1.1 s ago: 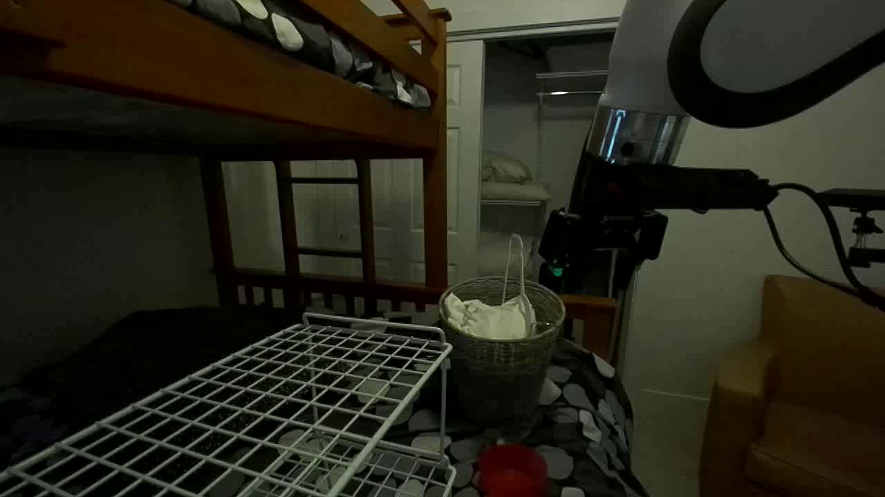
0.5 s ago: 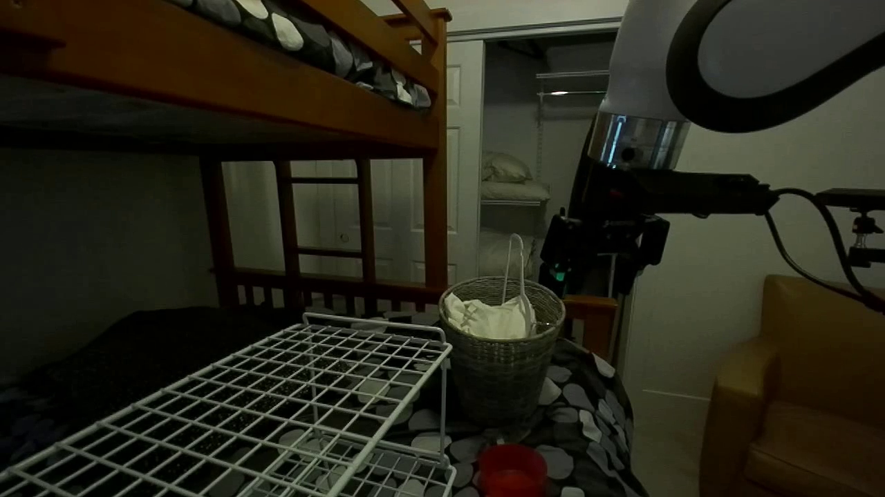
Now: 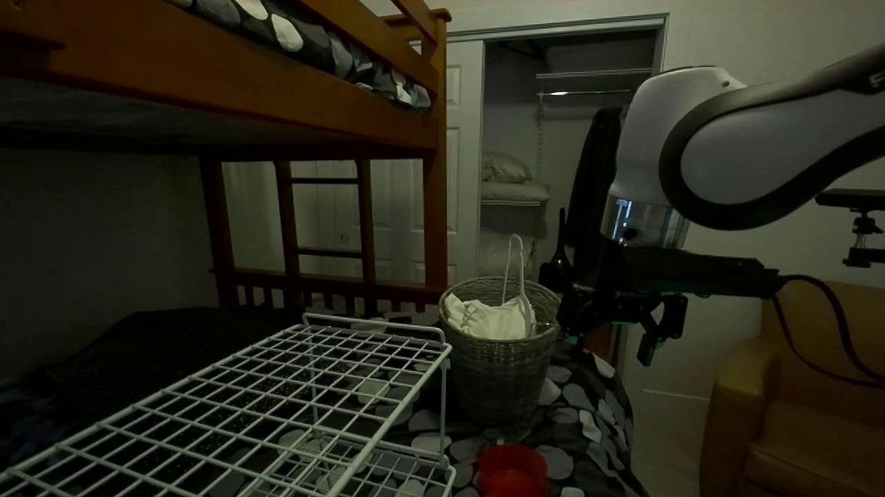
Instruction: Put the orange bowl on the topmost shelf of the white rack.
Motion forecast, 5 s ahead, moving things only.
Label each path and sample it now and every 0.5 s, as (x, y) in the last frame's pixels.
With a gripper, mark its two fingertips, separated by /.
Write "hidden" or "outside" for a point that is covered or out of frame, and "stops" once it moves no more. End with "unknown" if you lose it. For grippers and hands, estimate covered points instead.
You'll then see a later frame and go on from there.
orange bowl: (512, 474) (512, 474) (512, 474) (512, 474) (512, 474) (518, 474) (523, 475) (515, 474) (512, 474) (510, 471) (497, 422)
gripper: (640, 361)/(577, 359) (616, 437)/(556, 431) (626, 496)/(565, 495) (607, 469)/(551, 462) (578, 456)/(526, 446) (573, 482)/(535, 475) (561, 484)/(556, 483) (551, 478)/(545, 477) (562, 478)/(538, 472) (544, 474)/(543, 474) (528, 416)/(526, 416)

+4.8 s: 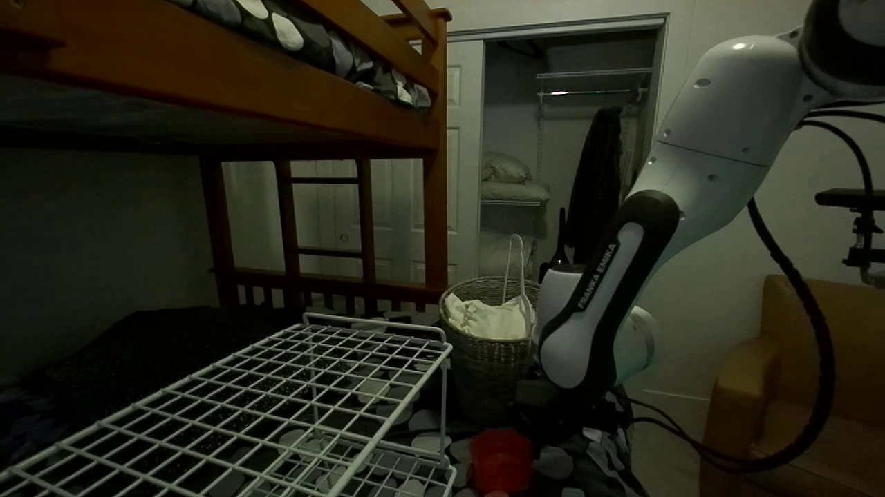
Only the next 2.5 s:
orange bowl: (501, 461) (493, 363) (464, 254) (443, 239) (359, 294) (354, 301)
gripper: (534, 456)/(533, 455) (524, 359)/(523, 359) (493, 248)/(492, 247) (477, 241)/(476, 240) (398, 289)/(397, 288) (396, 289)/(394, 289)

